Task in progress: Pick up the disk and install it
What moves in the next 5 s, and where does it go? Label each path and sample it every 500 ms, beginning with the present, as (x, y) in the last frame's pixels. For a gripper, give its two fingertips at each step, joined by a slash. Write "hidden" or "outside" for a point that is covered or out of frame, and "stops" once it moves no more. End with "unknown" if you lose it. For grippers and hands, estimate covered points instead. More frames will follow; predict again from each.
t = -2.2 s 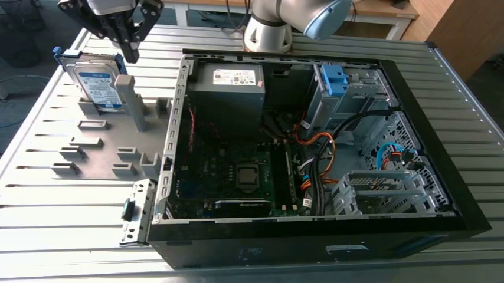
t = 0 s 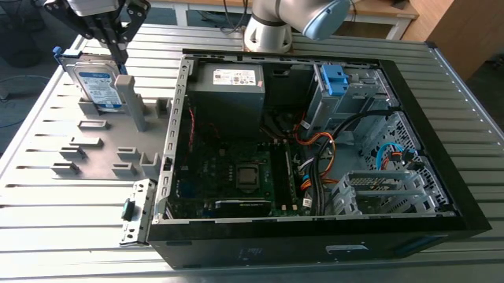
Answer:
gripper: (124, 61)/(123, 61) (121, 61)/(120, 61) (118, 61)/(117, 61) (115, 61)/(115, 61) (113, 61)/(112, 61) (110, 61)/(109, 61) (107, 61)/(107, 61) (104, 61)/(104, 61) (102, 61)/(101, 61) stops

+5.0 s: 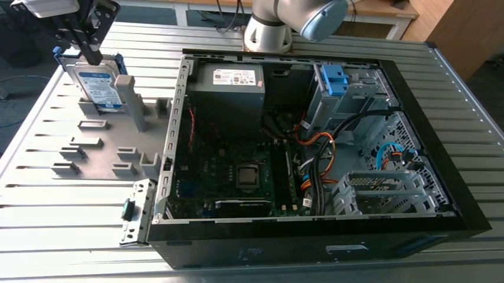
gripper: (98, 62)/(98, 62) (96, 62)/(96, 62) (94, 62)/(94, 62) (92, 62)/(92, 62) (89, 62)/(89, 62) (85, 63)/(85, 63) (84, 64)/(84, 64) (84, 63)/(84, 63) (82, 61)/(82, 61) (78, 61)/(77, 61) (74, 62)/(74, 62)

